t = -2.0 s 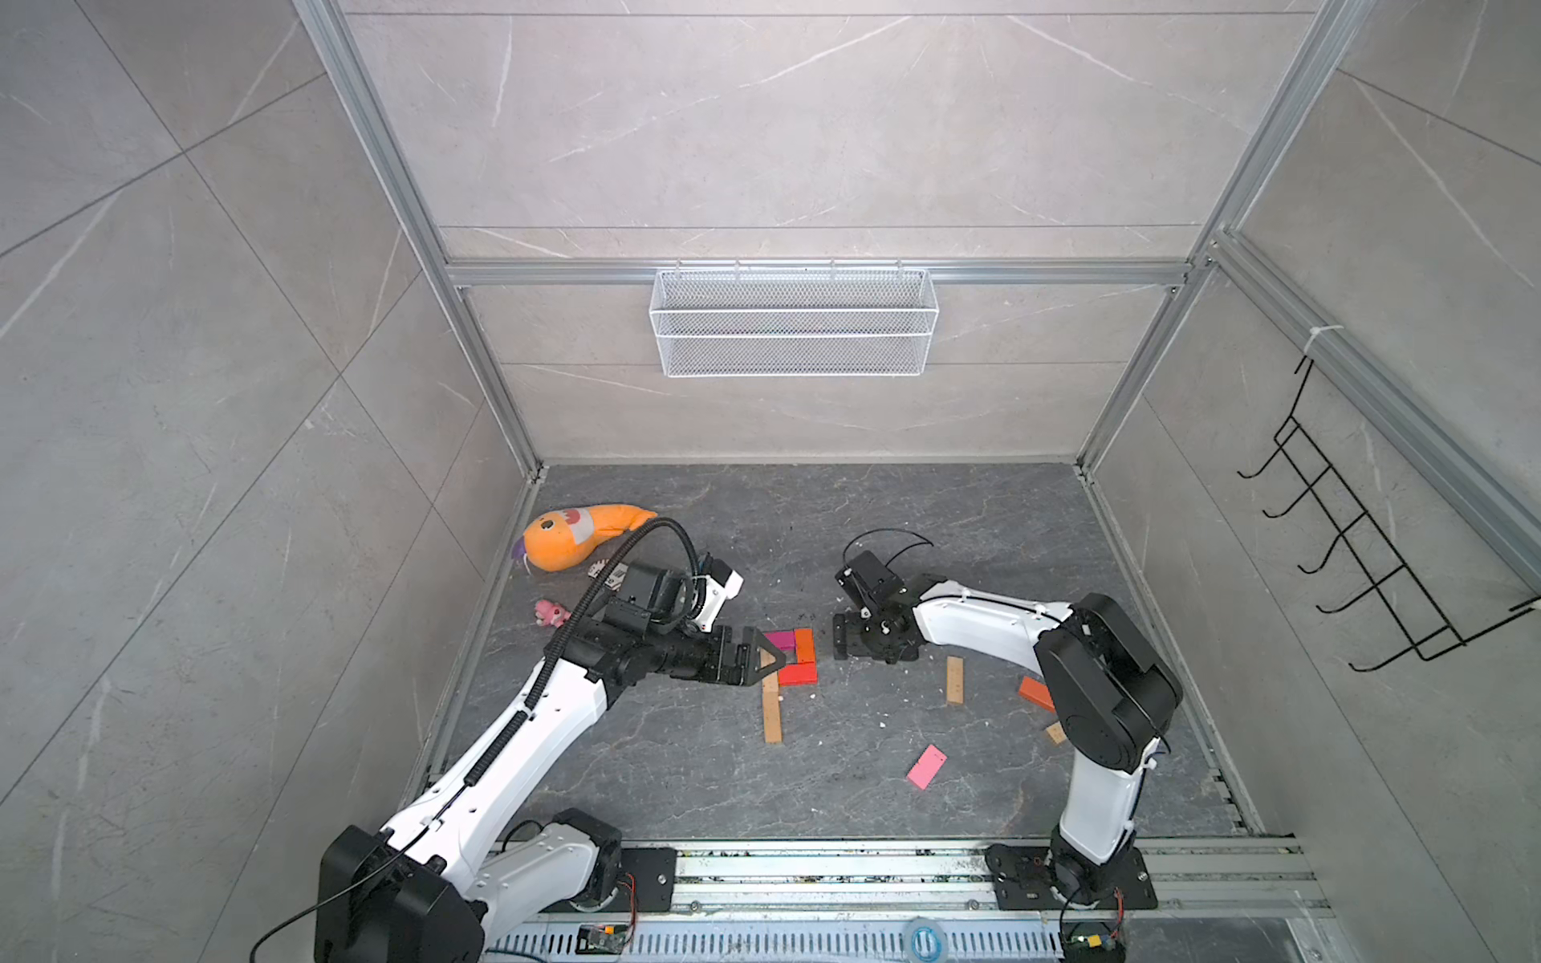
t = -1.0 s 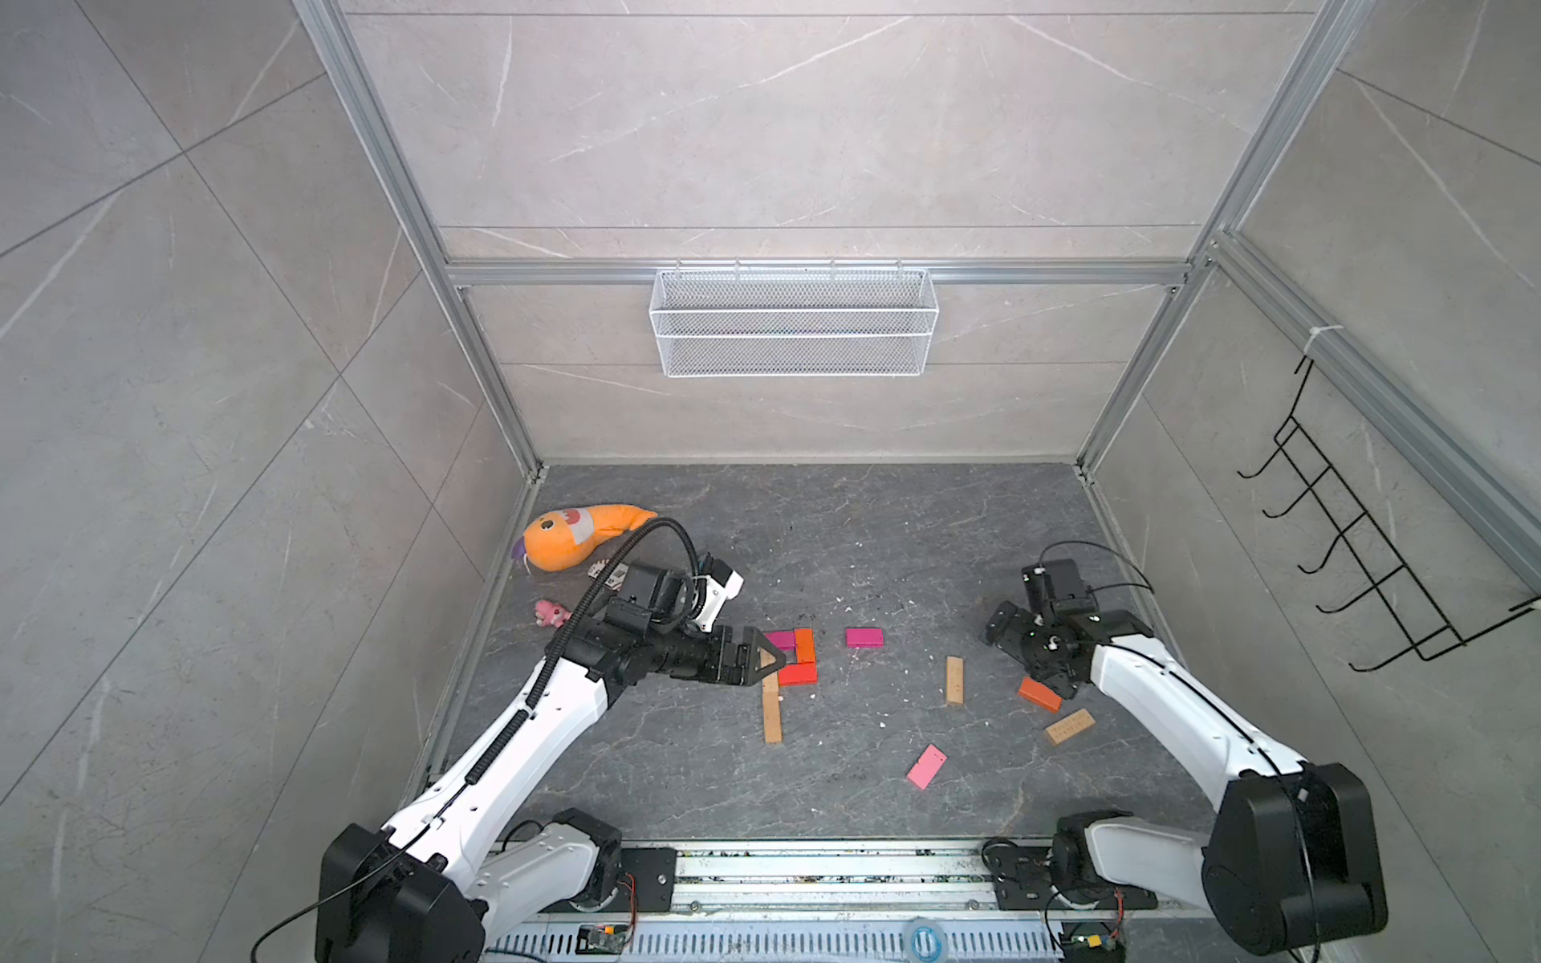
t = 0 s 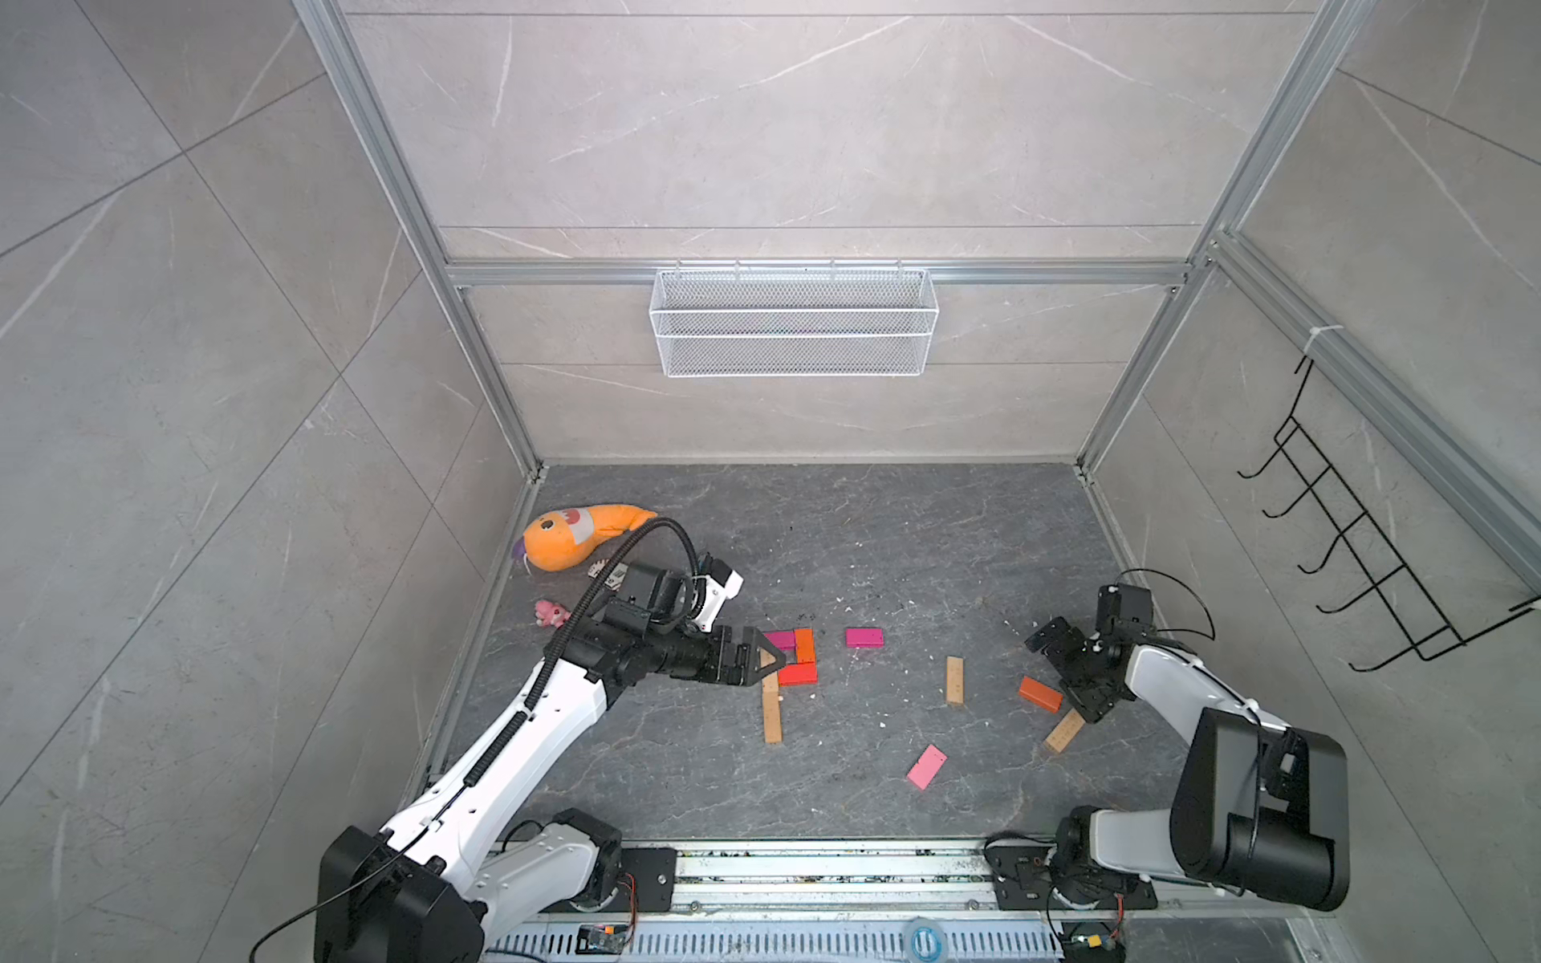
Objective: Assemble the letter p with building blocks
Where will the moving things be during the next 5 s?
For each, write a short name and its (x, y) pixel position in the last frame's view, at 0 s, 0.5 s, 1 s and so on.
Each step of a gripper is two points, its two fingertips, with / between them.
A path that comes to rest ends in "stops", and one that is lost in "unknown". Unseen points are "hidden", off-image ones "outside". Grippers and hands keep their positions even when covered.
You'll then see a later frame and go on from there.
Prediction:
orange block: (1040, 693) (1026, 693) (990, 689) (989, 689) (987, 691) hidden hidden (908, 643) hidden hidden hidden
robot's right gripper: (1029, 647)/(1068, 698) (1007, 644)/(1046, 692) (960, 666)/(1000, 711) (974, 683)/(1012, 710) (971, 689)/(995, 704) (969, 694)/(988, 704) (952, 644)/(970, 651) (905, 656)/(922, 657) (896, 655)/(913, 655) stops

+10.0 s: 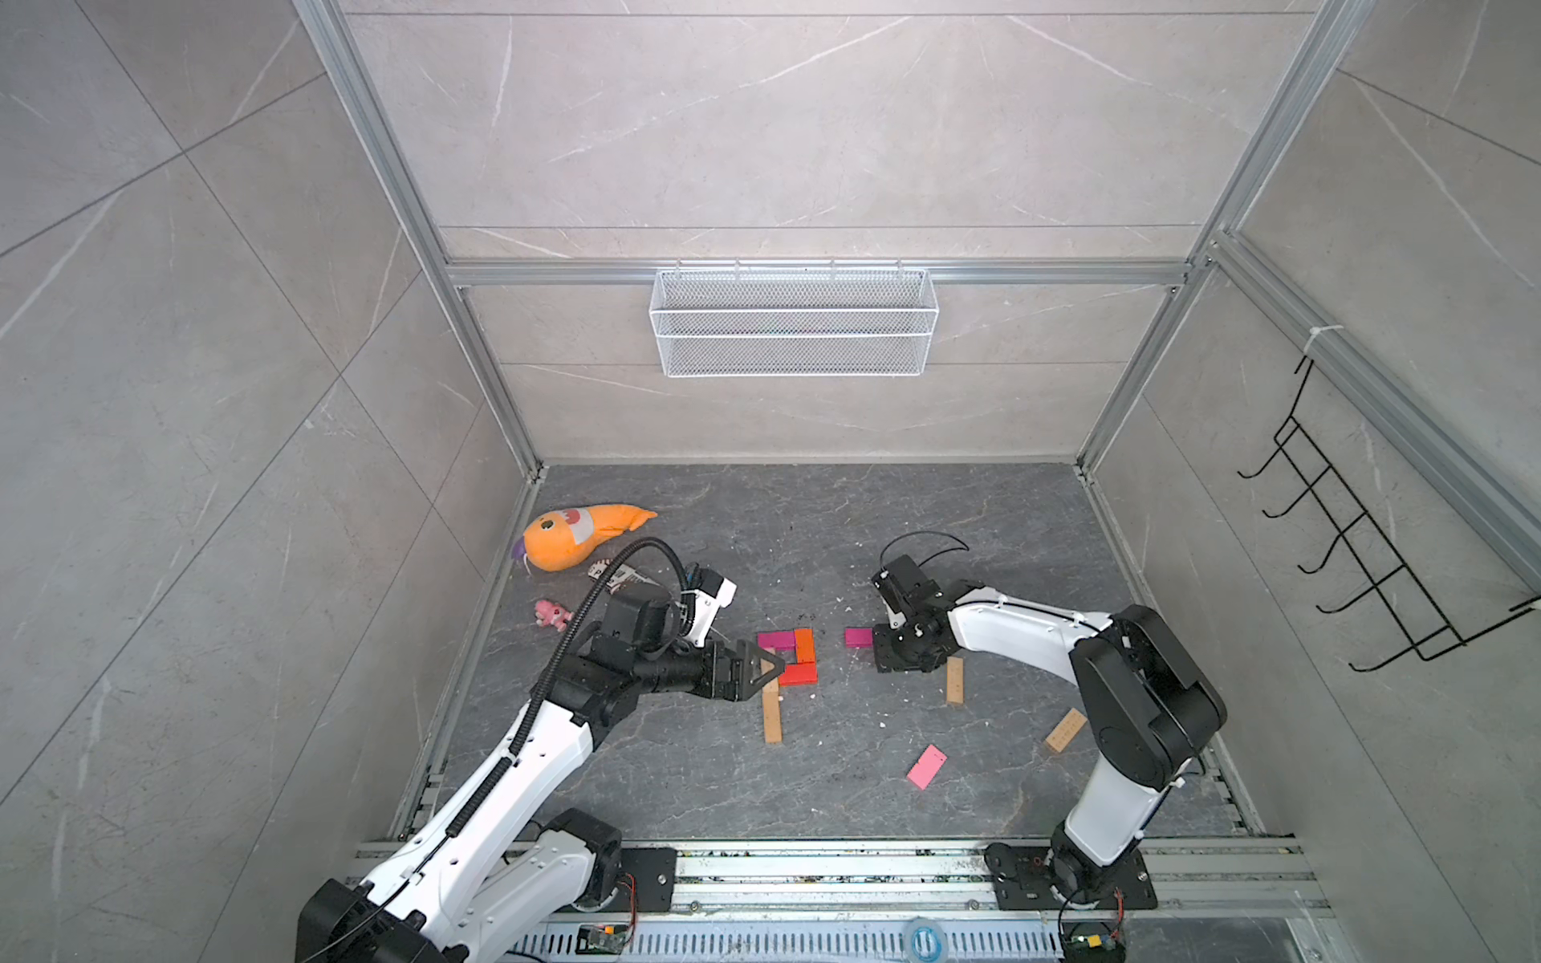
robot's left gripper: (740, 659)/(782, 666) (739, 658)/(781, 665) (734, 653)/(778, 661) (734, 653)/(778, 661) (734, 653)/(778, 661) (735, 654)/(779, 661) (726, 649)/(773, 652) (724, 656)/(770, 656) (754, 632)/(799, 643) (776, 636)/(821, 666) (775, 644)/(820, 673)
robot's right gripper: (877, 661)/(906, 659) (875, 659)/(910, 657) (890, 638)/(940, 639) (938, 694)/(983, 704) (945, 692)/(973, 699) (949, 691)/(964, 695) (928, 680)/(943, 681) (893, 679)/(909, 678) (874, 677)/(889, 676) (862, 682)/(877, 682) (852, 676)/(867, 676)

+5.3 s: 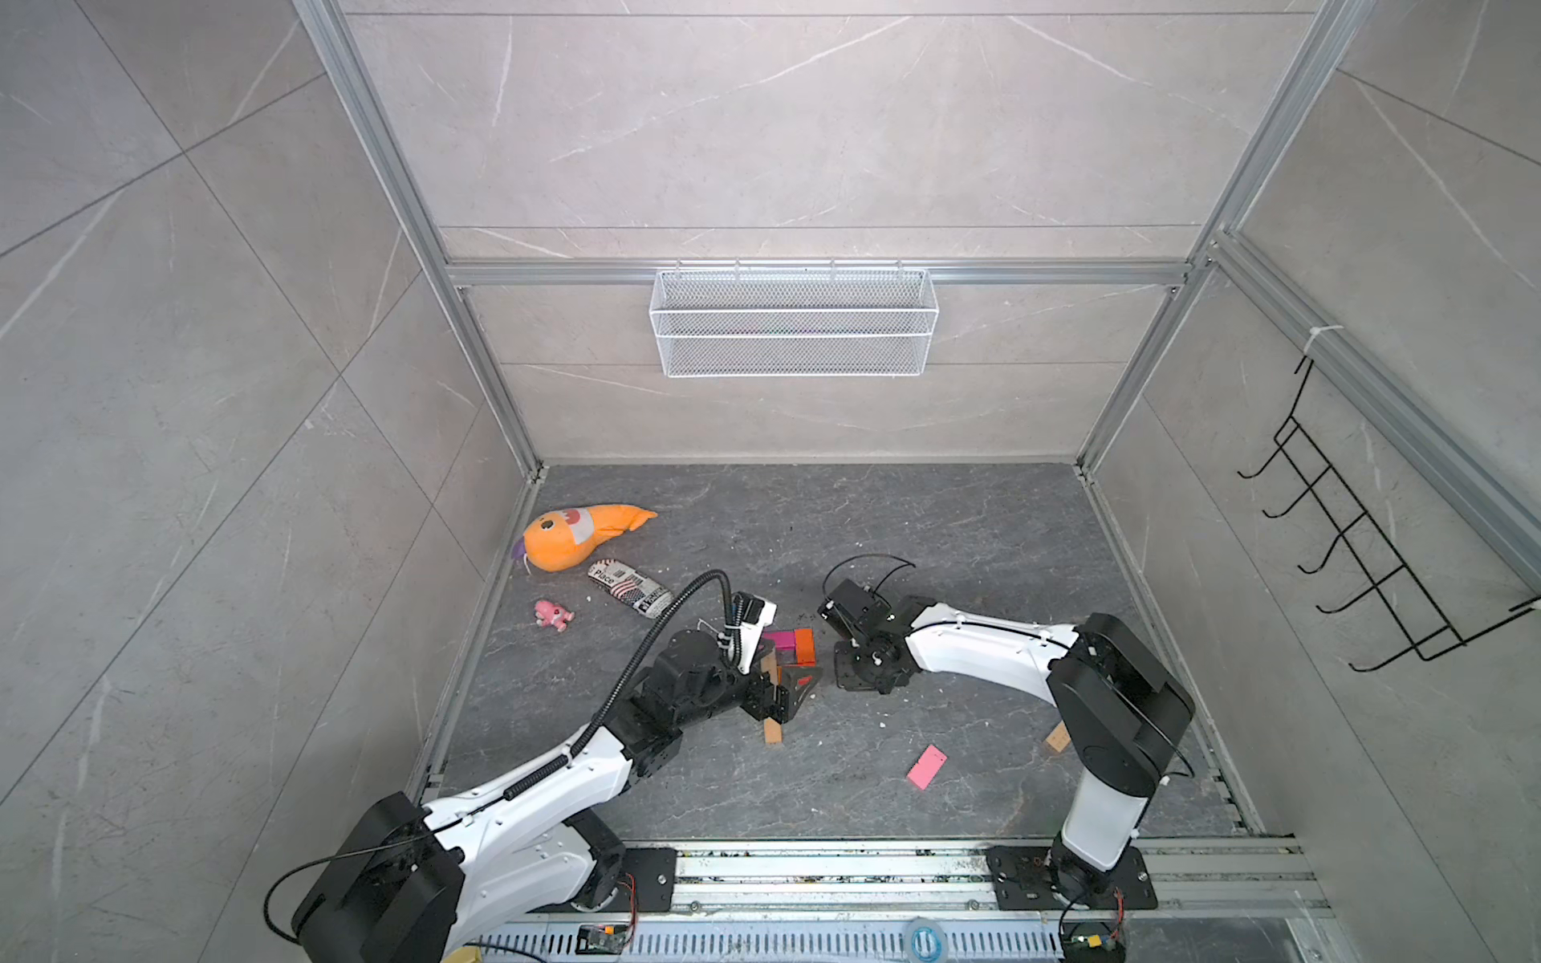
robot's left gripper: (775, 644)/(820, 673) (775, 646)/(820, 674) (775, 647)/(820, 675) (774, 648)/(819, 676) (774, 648)/(819, 676) (774, 649)/(819, 677) (774, 649)/(819, 676) (774, 650)/(819, 678) (764, 638)/(811, 666) (795, 659)/(801, 660) (834, 668)/(836, 668)
robot's right gripper: (850, 677)/(865, 677) (847, 676)/(866, 676) (849, 682)/(872, 682) (852, 686)/(874, 686) (853, 685)/(872, 685) (853, 684)/(870, 684) (851, 682)/(868, 682) (846, 683)/(869, 684) (842, 670)/(867, 672) (890, 666)/(893, 667) (880, 676)/(882, 676)

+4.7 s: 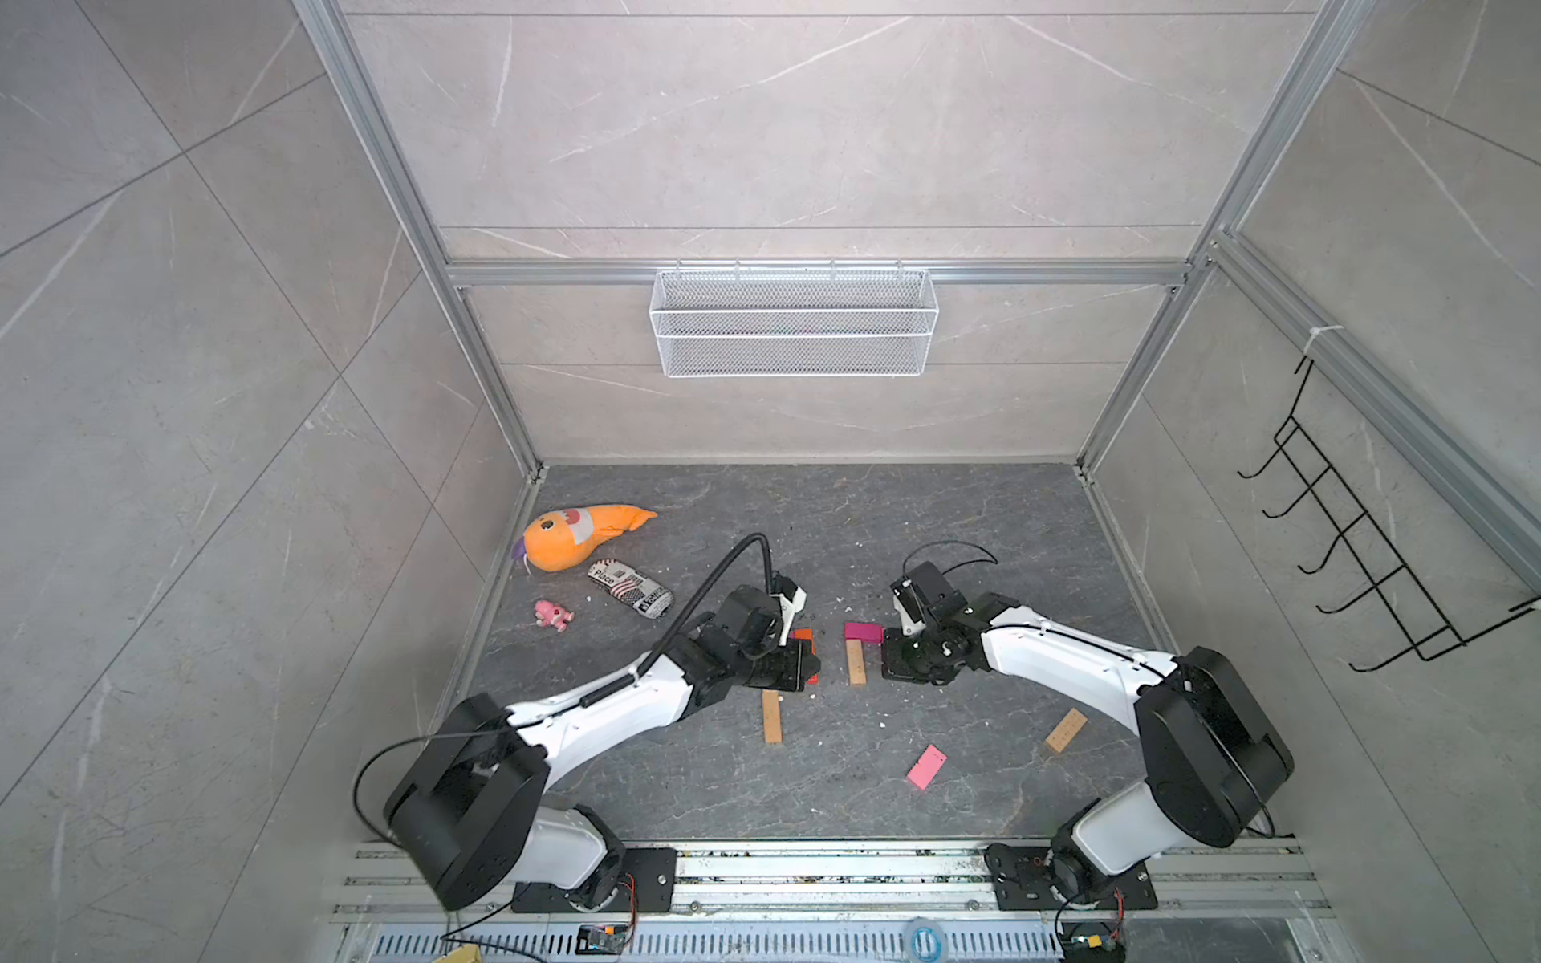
robot's right gripper: (888, 669)/(890, 669) (875, 676)/(877, 676) (869, 678)/(871, 679) (864, 677)/(866, 677) (868, 670)/(871, 671) (873, 661)/(876, 661) (865, 656)/(869, 657) stops

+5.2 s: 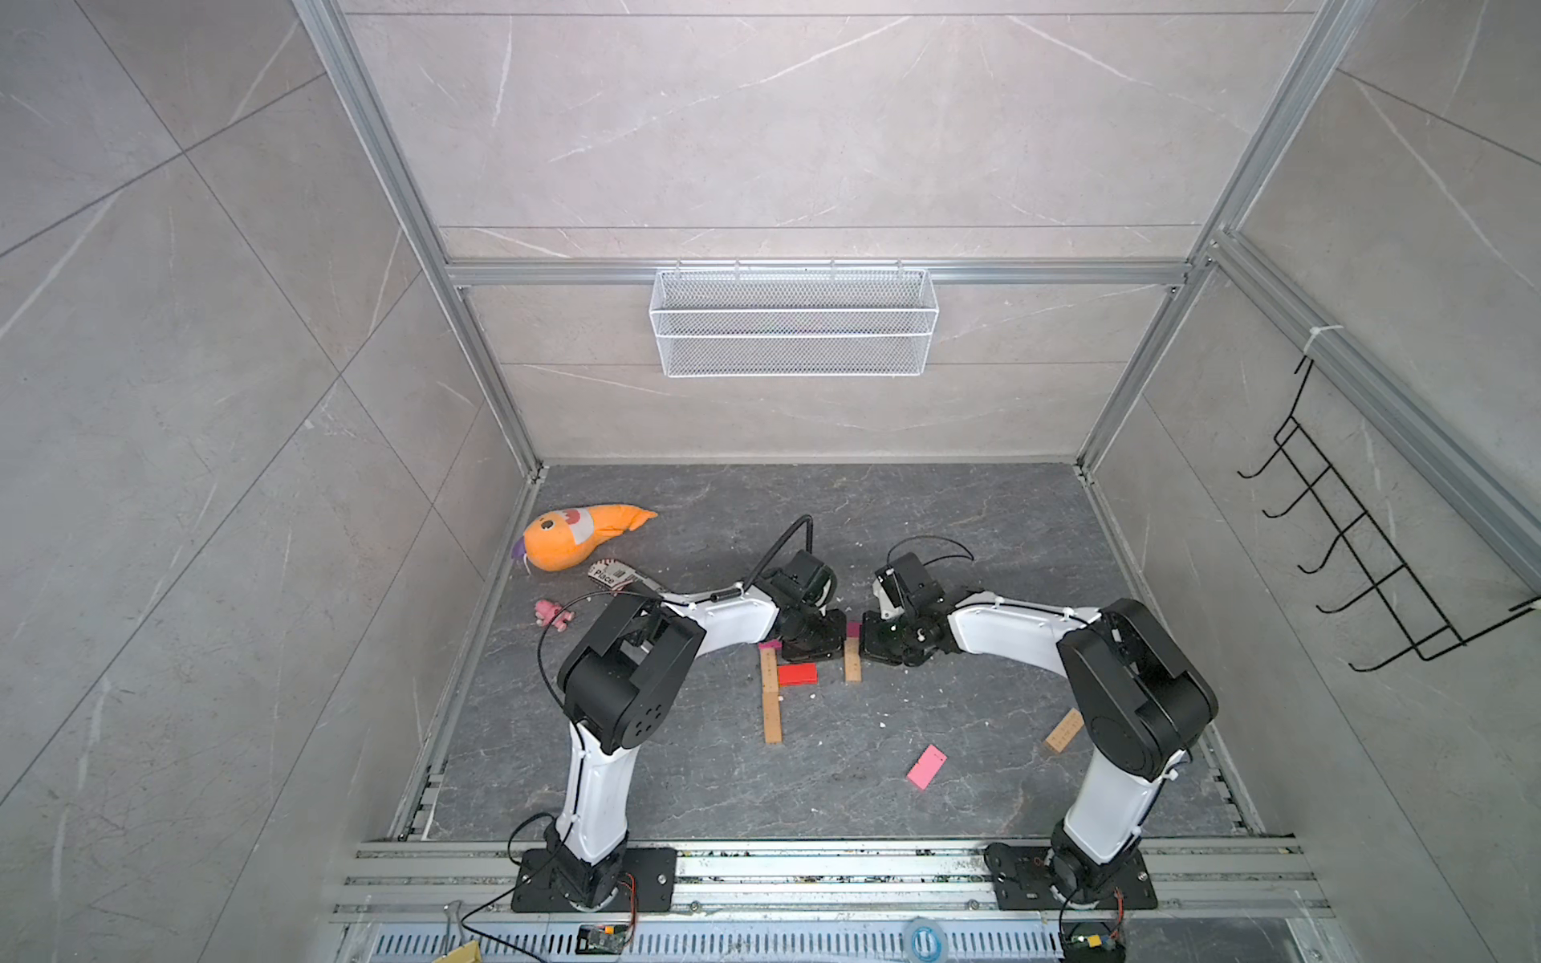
robot's left gripper: (842, 654)/(844, 654) (841, 654)/(844, 654) (840, 648)/(842, 647) (834, 627)/(836, 626) (846, 615)/(848, 614) stops
robot's right gripper: (860, 651)/(864, 652) (862, 651)/(866, 652) (876, 647)/(880, 648) (897, 613)/(917, 622) (888, 628)/(911, 641) (886, 637)/(906, 650) (886, 638)/(904, 649) (887, 637)/(902, 647) (887, 636)/(900, 644) (891, 630)/(907, 641) (894, 618)/(909, 628)

